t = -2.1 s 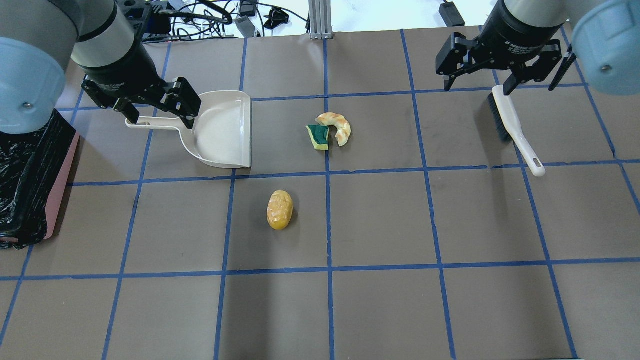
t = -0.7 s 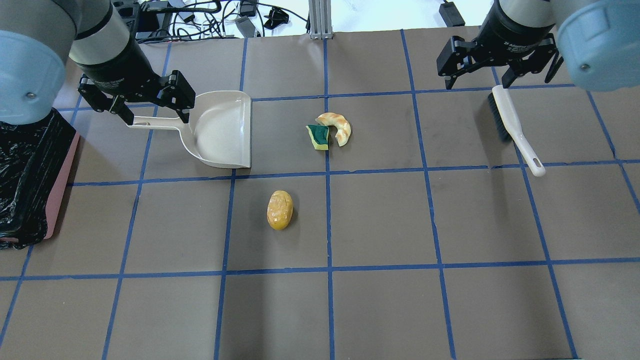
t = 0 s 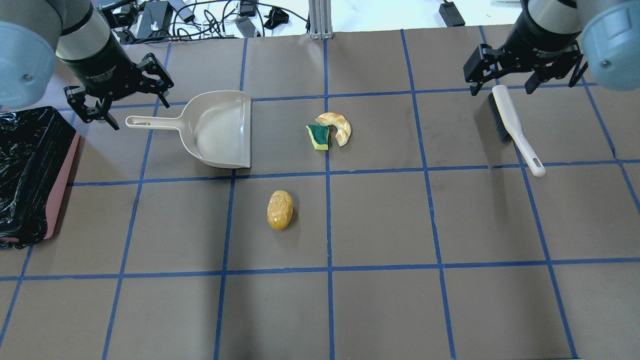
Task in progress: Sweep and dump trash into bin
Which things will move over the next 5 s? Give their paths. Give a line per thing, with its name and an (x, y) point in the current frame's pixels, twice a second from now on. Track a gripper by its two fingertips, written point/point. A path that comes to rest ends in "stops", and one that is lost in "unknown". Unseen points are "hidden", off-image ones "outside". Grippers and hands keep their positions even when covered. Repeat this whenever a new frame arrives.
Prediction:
beige dustpan: (208, 128) (208, 128) (208, 128) (208, 128) (208, 128) (208, 128) (208, 128) (208, 128) (208, 128) (210, 126) (220, 118)
white hand brush with black bristles: (513, 127) (513, 127) (513, 127) (513, 127) (513, 127) (513, 127) (513, 127) (513, 127) (513, 127) (508, 125) (485, 119)
robot's left gripper: (121, 127)/(167, 108) (115, 113)/(148, 82) (117, 117)/(136, 85) (134, 128)/(145, 97) (138, 127)/(146, 97) (138, 126)/(146, 98) (144, 129)/(150, 105) (148, 130)/(153, 107) (153, 134)/(157, 113) (158, 132)/(160, 122) (163, 125)/(165, 115)
robot's right gripper: (473, 90)/(524, 89) (503, 102)/(550, 101) (515, 119)/(558, 117) (511, 136)/(550, 134) (510, 155)/(549, 153) (517, 159)/(555, 156) (516, 159)/(548, 157) (513, 159)/(541, 158) (518, 159)/(535, 158) (521, 159)/(532, 158) (510, 149)/(521, 148)

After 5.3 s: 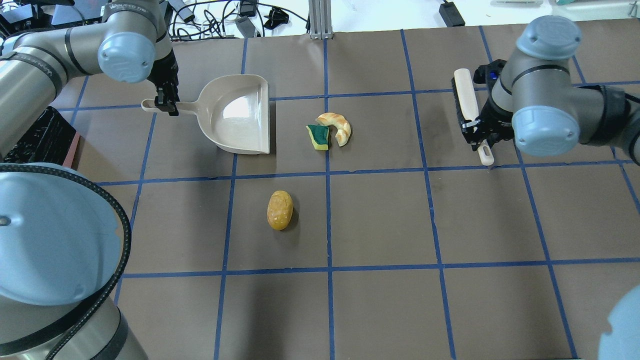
beige dustpan: (226, 113) (244, 118) (264, 121) (279, 123) (286, 126) (296, 126) (297, 118) (283, 105) (254, 94) (236, 108) (212, 164)
white hand brush with black bristles: (470, 114) (428, 121) (395, 137) (364, 153) (334, 159) (312, 155) (316, 154) (325, 164) (335, 200) (329, 230) (322, 256)
green and yellow sponge: (318, 137) (318, 137) (320, 137) (321, 137) (306, 131) (287, 121) (287, 116) (276, 98) (247, 89) (229, 101) (207, 155)
croissant: (336, 127) (336, 127) (336, 127) (334, 127) (330, 126) hidden hidden (288, 97) (262, 89) (245, 101) (223, 155)
robot's left gripper: (174, 116)/(175, 106) (196, 118)/(197, 109) (219, 120)/(220, 111) (230, 124)/(230, 115) (235, 126)/(235, 116) (248, 129)/(249, 120) (250, 122)/(252, 113) (234, 109)/(235, 100) (200, 98)/(202, 88) (170, 125)/(173, 115) (155, 164)/(158, 153)
robot's right gripper: (476, 147)/(487, 146) (421, 152)/(432, 152) (388, 165)/(399, 165) (362, 183)/(373, 183) (323, 191)/(333, 192) (300, 184)/(310, 186) (309, 182)/(320, 183) (321, 191)/(333, 192) (333, 227)/(346, 229) (319, 265)/(331, 267) (314, 281)/(326, 283)

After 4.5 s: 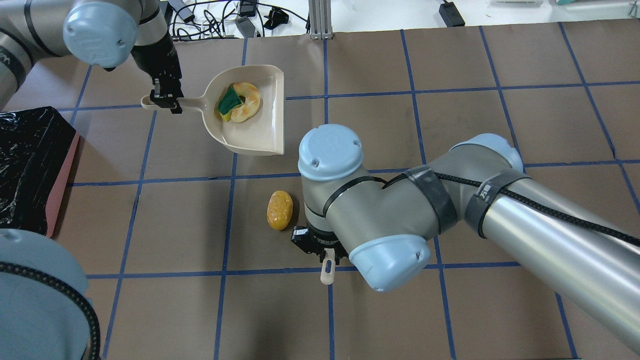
beige dustpan: (236, 109) (212, 166) (209, 200) (224, 203) (238, 203) (249, 199) (256, 193) (263, 187) (268, 182) (271, 180) (246, 177)
white hand brush with black bristles: (329, 231) (322, 256) (319, 257) (313, 247) (299, 240) (284, 233) (288, 226) (293, 219) (298, 213) (303, 212) (307, 211)
green and yellow sponge: (229, 102) (207, 156) (204, 189) (220, 192) (235, 192) (246, 188) (253, 181) (260, 174) (266, 168) (269, 166) (239, 165)
croissant: (245, 102) (223, 157) (220, 190) (235, 193) (249, 192) (260, 187) (267, 182) (274, 177) (280, 173) (285, 171) hidden
yellow potato: (280, 210) (280, 210) (280, 210) hidden hidden hidden hidden hidden hidden hidden (229, 205)
robot's left gripper: (169, 126)/(172, 116) (155, 165)/(158, 154) (152, 200)/(154, 189) (165, 217)/(166, 205) (184, 209)/(185, 197) (202, 209)/(203, 197) (221, 192)/(222, 180) (218, 185)/(220, 173) (211, 185)/(213, 173) (215, 182)/(218, 170) (191, 177)/(195, 166)
robot's right gripper: (318, 266)/(330, 268) (314, 281)/(326, 283) (312, 283)/(323, 285) (308, 283)/(320, 285) (290, 275)/(302, 277) (264, 268)/(275, 270) (267, 266)/(279, 267) (281, 270)/(294, 271) (294, 268)/(307, 268) (300, 265)/(314, 265) (301, 264)/(314, 264)

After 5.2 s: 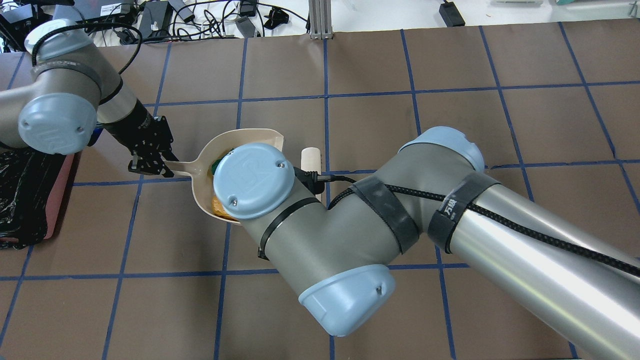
beige dustpan: (231, 175) (165, 164) (99, 152) (43, 140) (16, 126) (4, 123) (1, 128) hidden hidden (2, 132) hidden
white hand brush with black bristles: (309, 210) (358, 182) (407, 153) (451, 131) (482, 125) (501, 125) (512, 128) (513, 127) stops
green and yellow sponge: (221, 165) (159, 153) (96, 141) (50, 132) hidden hidden hidden hidden hidden hidden hidden
croissant: hidden hidden hidden (56, 133) (16, 116) hidden hidden hidden hidden hidden hidden
yellow potato: (229, 205) (164, 195) (100, 185) (44, 174) (12, 160) hidden hidden hidden hidden hidden hidden
robot's left gripper: (175, 177)/(179, 166) (113, 164)/(119, 153) (36, 160)/(43, 148) outside outside outside outside outside outside outside outside
robot's right gripper: (303, 263)/(316, 263) (339, 231)/(353, 230) (401, 189)/(414, 188) (455, 166)/(467, 166) (488, 160)/(499, 159) (517, 158)/(528, 156) (525, 161)/(535, 160) (524, 162)/(535, 161) (520, 151)/(540, 149) (517, 150)/(544, 148) (516, 138)/(555, 135)

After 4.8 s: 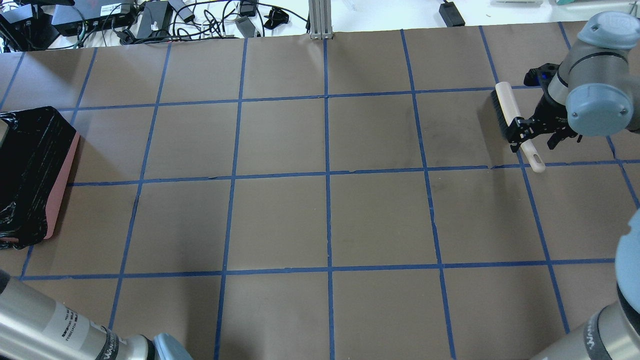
robot's right gripper: (515, 146)/(553, 143) (510, 125)/(552, 120) (498, 107)/(544, 103) (460, 86)/(509, 81) (464, 66)/(517, 60) (467, 51)/(523, 53) (466, 64)/(522, 65) (450, 87)/(502, 89) (431, 98)/(481, 99) stops

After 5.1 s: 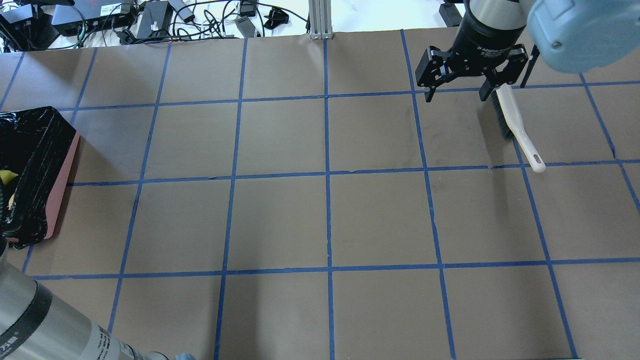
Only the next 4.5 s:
beige dustpan: hidden hidden (6, 87) (32, 93) (68, 95) (113, 99) (139, 98) (158, 104) (178, 115) (192, 123)
robot's left gripper: outside outside outside outside outside (41, 90)/(46, 79) (75, 94)/(77, 84) (99, 99)/(101, 89) (130, 107)/(133, 98) (141, 113)/(145, 104)

